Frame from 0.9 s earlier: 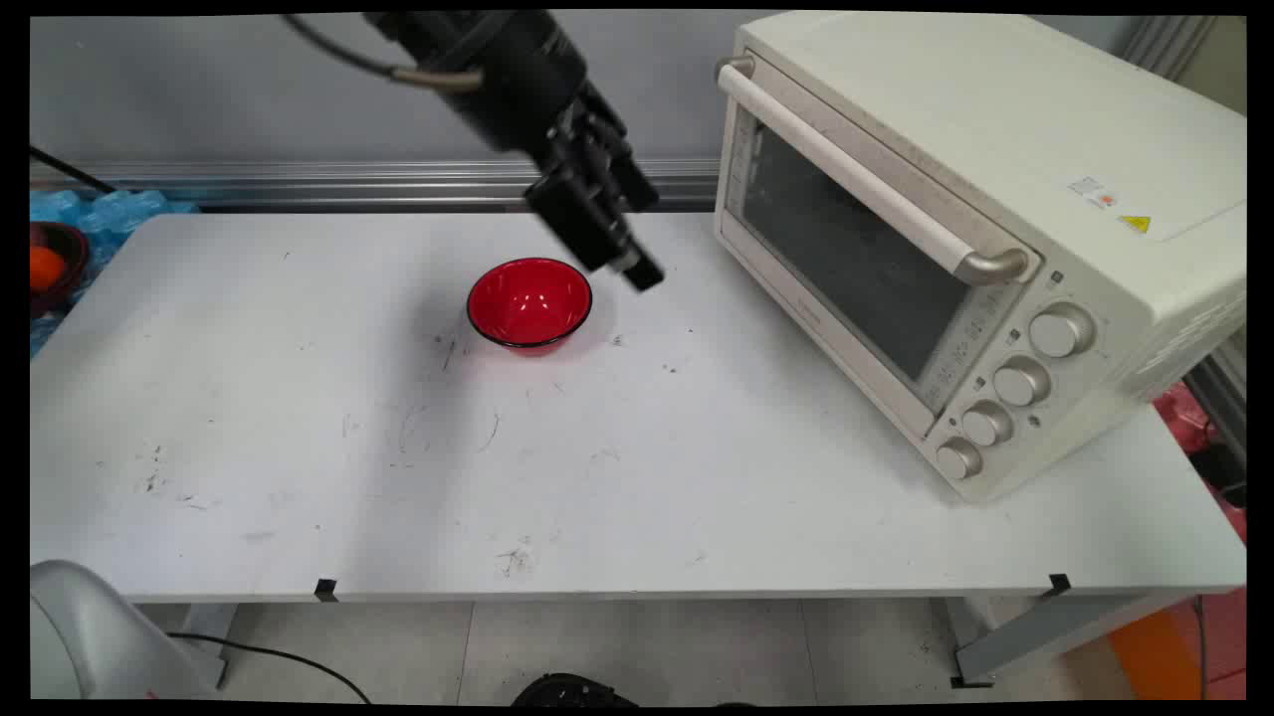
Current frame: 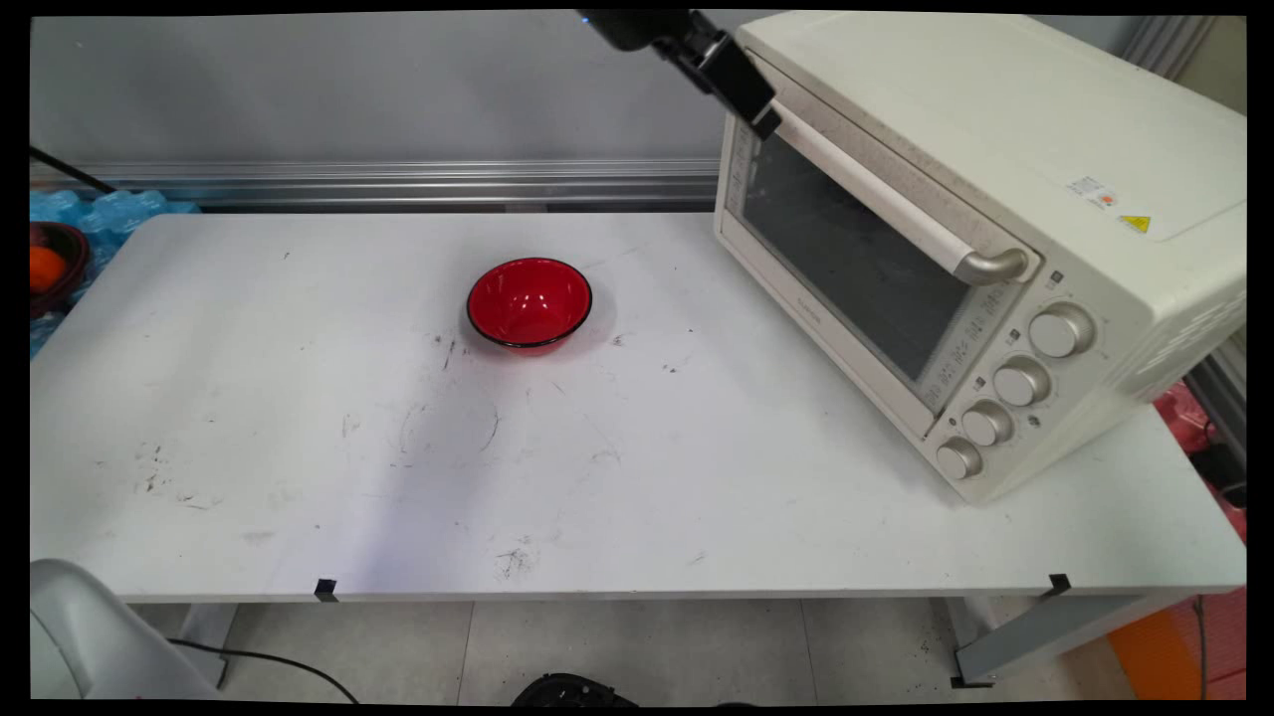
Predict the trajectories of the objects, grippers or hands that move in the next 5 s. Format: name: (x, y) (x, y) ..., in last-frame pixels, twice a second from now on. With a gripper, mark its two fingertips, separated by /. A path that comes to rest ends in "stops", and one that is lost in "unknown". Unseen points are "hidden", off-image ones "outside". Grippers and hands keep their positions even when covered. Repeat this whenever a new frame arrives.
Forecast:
toaster oven door: (854, 241) (854, 241) (854, 241) (854, 241) (854, 241) (854, 241) (854, 241) (852, 242) (840, 248) (829, 255) (815, 264)
black robot gripper: (768, 131)/(762, 103) (790, 119)/(788, 94) (812, 107)/(815, 84) (827, 102)/(834, 81) (828, 106)/(838, 83) (821, 104)/(839, 72) (821, 115)/(843, 84) (815, 129)/(834, 101) (797, 147)/(815, 121) (779, 164)/(796, 141) (760, 186)/(775, 164)

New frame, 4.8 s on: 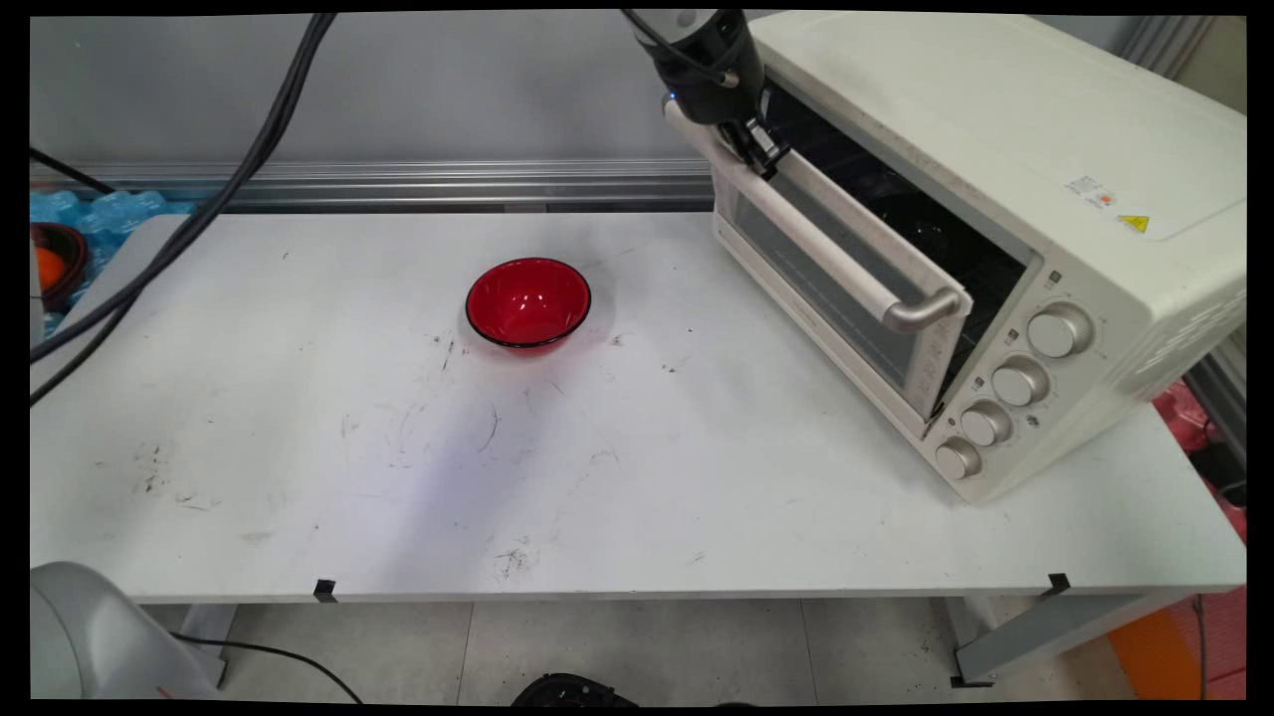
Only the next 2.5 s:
toaster oven door: (822, 259) (806, 272) (789, 285) (775, 301) (763, 318) (751, 334)
black robot gripper: (768, 175)/(784, 153) (747, 202)/(760, 181) (725, 230)/(736, 209) (700, 257)/(712, 239) (672, 283)/(689, 270) (644, 309)/(665, 300)

